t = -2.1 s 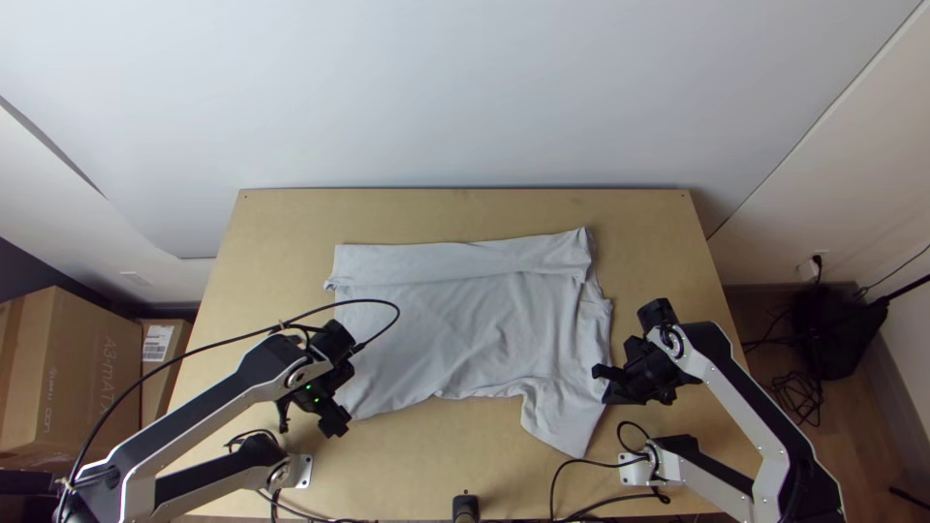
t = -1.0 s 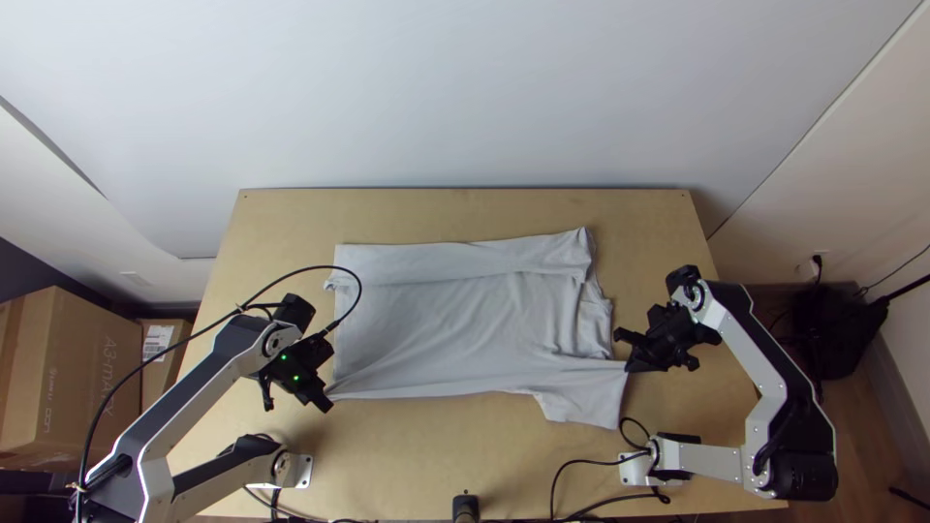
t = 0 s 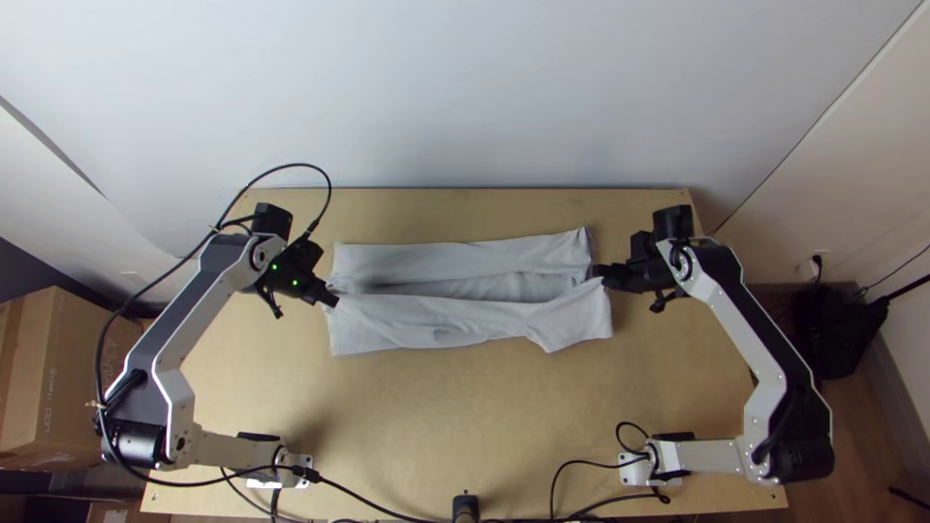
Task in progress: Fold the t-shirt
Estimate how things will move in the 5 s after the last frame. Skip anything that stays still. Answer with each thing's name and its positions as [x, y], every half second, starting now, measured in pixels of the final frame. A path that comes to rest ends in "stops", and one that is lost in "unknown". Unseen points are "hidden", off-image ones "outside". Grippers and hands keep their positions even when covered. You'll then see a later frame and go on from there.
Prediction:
light grey t-shirt: [469, 292] [469, 288] [468, 283] [468, 280] [468, 280] [460, 281] [446, 283] [433, 284] [356, 294] [323, 296] [350, 294]
robot's left gripper: [324, 295] [325, 255] [332, 243] [302, 246] [309, 278] [334, 290] [354, 288] [326, 295] [219, 304] [186, 293] [274, 268]
robot's right gripper: [607, 281] [594, 236] [599, 211] [638, 179] [655, 188] [697, 192] [732, 202] [717, 225] [715, 232] [708, 239] [712, 248]

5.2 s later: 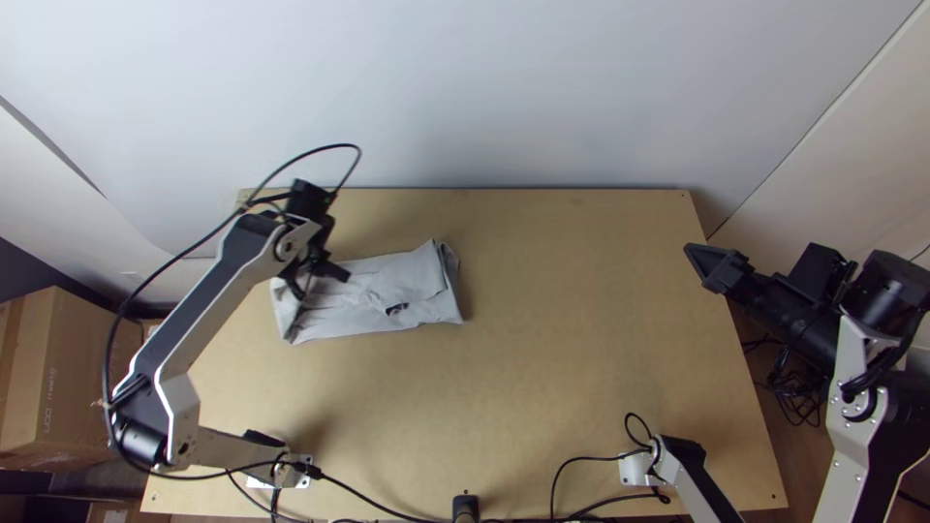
light grey t-shirt: [365, 293] [384, 292] [388, 291] [388, 291] [388, 291] [388, 291] [388, 291] [388, 289] [388, 288] [388, 288] [396, 287]
robot's left gripper: [312, 258] [394, 260] [452, 276] [422, 235] [277, 201] [186, 242] [177, 239] [175, 233] [175, 232] [179, 231] [174, 221]
robot's right gripper: [708, 257] [707, 270] [683, 285] [586, 274] [456, 271] [411, 294] [407, 273] [426, 241] [474, 234] [455, 252] [446, 265]

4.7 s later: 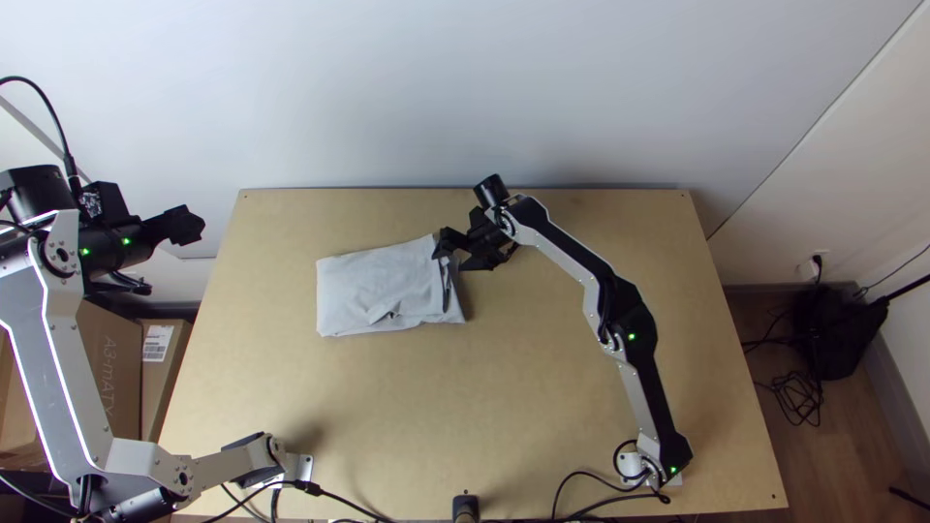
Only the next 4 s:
light grey t-shirt: [388, 288] [402, 287] [436, 280] [551, 247] [628, 229] [648, 232] [660, 234] stops
robot's left gripper: [179, 231] [174, 215] [169, 205] [170, 204] [172, 202] [186, 201] [173, 209] [158, 284] [218, 308]
robot's right gripper: [450, 258] [440, 277] [488, 272] [608, 240] [693, 253] [792, 218] [833, 148] [817, 271] [769, 314]

